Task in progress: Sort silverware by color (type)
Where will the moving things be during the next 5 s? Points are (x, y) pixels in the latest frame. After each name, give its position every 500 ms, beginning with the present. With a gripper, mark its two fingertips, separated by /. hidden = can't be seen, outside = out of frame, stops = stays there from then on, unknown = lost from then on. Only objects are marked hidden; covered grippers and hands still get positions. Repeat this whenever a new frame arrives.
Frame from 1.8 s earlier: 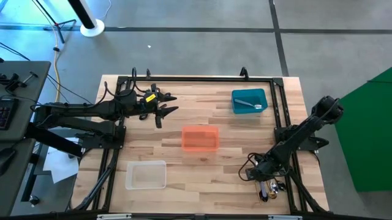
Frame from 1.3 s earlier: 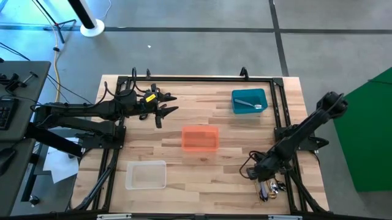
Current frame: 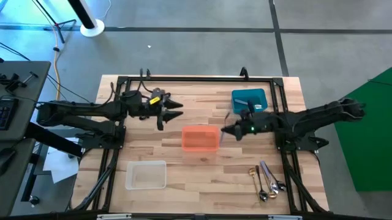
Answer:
silver spoon: (224, 128) (217, 117) (210, 107) (208, 102) (209, 101) (244, 97) (246, 101) stops
robot's left gripper: (184, 107)/(184, 113) (189, 104)/(188, 110) (190, 102)/(190, 109) (190, 103)/(190, 110) (190, 103)/(190, 110) stops
robot's right gripper: (221, 128)/(222, 128) (212, 107)/(212, 105) (206, 107)/(206, 105) (206, 107)/(206, 105) (209, 104)/(209, 102) (242, 94)/(242, 93) (246, 93)/(246, 92) (251, 101)/(251, 100) (250, 104)/(250, 103) stops

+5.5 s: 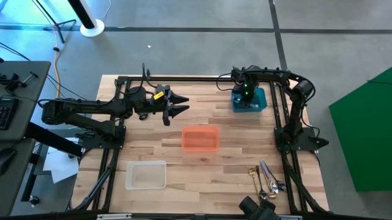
robot's left gripper: (189, 100)/(190, 107) (189, 100)/(190, 107) (189, 100)/(190, 107) (189, 100)/(190, 107) (189, 100)/(190, 107) (189, 100)/(189, 108) (189, 100)/(189, 108) (189, 100)/(189, 107) (189, 100)/(190, 108) (174, 87)/(178, 92) (148, 101)/(154, 104)
robot's right gripper: (247, 106)/(249, 102) (246, 107)/(249, 101) (245, 98)/(248, 92) (245, 93)/(249, 87) (242, 99)/(242, 90) (235, 105)/(235, 96) (235, 105)/(235, 95) (235, 108)/(234, 99) stops

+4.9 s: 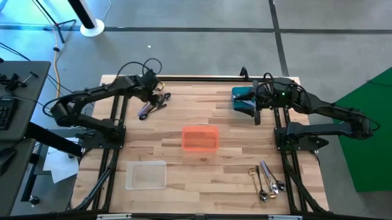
silver spoon: (148, 106) (148, 106) (148, 106) (148, 106) (149, 105) (150, 103) (152, 99) (162, 96) (178, 94) (183, 105) (181, 106)
robot's left gripper: (150, 99)/(155, 102) (146, 102)/(152, 104) (147, 102)/(152, 104) (149, 103)/(152, 104) (149, 103)/(151, 104) (150, 103)/(150, 103) (151, 98)/(151, 98) (164, 90)/(164, 90) (182, 92)/(182, 92) (184, 105)/(184, 105) (182, 107)/(182, 107)
robot's right gripper: (234, 108)/(235, 100) (234, 107)/(235, 98) (233, 107)/(234, 99) (228, 109)/(229, 101) (228, 109)/(229, 102) (228, 109)/(229, 102) (228, 110)/(229, 102) (228, 110)/(229, 103) (228, 111)/(228, 103) (227, 111)/(226, 102) (225, 114)/(224, 105)

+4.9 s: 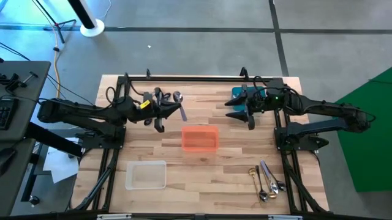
silver spoon: (181, 106) (181, 108) (188, 107) (199, 107) (203, 107) (203, 107) (210, 105) (227, 101) (235, 99) stops
robot's left gripper: (182, 106)/(182, 106) (182, 107)/(182, 107) (185, 105)/(185, 105) (203, 107)/(203, 107) (204, 107)/(204, 107) (204, 107)/(204, 107) (200, 106)/(200, 110) (181, 104)/(181, 110) (178, 102)/(179, 109) stops
robot's right gripper: (226, 114)/(225, 105) (222, 115)/(221, 106) (218, 113)/(218, 104) (203, 117)/(202, 109) (200, 116)/(199, 109) (200, 113)/(200, 112) (202, 112)/(202, 111) (225, 105)/(225, 105) (231, 103)/(231, 102) stops

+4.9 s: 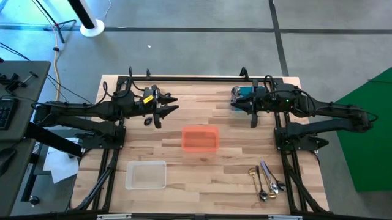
silver spoon: (235, 98) (235, 98) (235, 98) (237, 91) (245, 98) (247, 101) stops
robot's right gripper: (231, 103)/(231, 102) (231, 102)/(231, 101) (231, 103)/(231, 102) (240, 91)/(240, 90) (255, 98)/(255, 98) (254, 102)/(254, 101) (252, 104)/(252, 103) (252, 104)/(252, 102) (251, 104)/(252, 102) (251, 105)/(252, 102) (250, 104)/(251, 99)

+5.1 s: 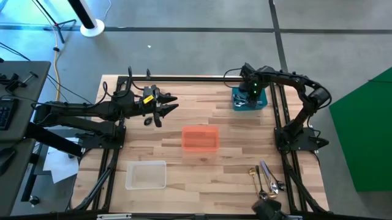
robot's right gripper: (250, 102)/(251, 97) (250, 94)/(252, 89) (245, 103)/(246, 97) (237, 107)/(236, 100) (235, 107)/(234, 100) (235, 107)/(234, 100) (235, 110)/(234, 105) (256, 154)/(259, 152) (269, 170)/(274, 167) (267, 181)/(272, 177) (268, 179)/(273, 176)

